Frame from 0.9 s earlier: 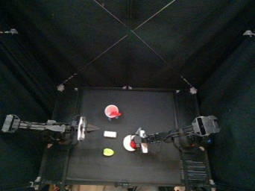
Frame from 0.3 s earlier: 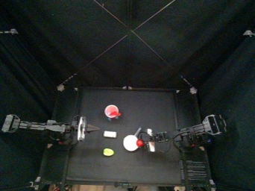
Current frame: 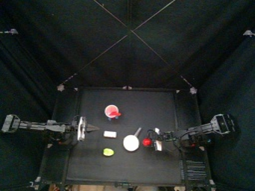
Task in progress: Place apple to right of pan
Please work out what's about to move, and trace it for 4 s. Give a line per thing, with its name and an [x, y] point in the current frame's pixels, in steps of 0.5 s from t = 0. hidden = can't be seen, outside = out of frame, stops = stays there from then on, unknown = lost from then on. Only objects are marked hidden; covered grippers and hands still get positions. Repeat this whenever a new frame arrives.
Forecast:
red apple: [147, 142] [149, 142] [149, 140] [149, 140] [149, 140] [149, 142] [149, 148] [151, 154] [153, 156]

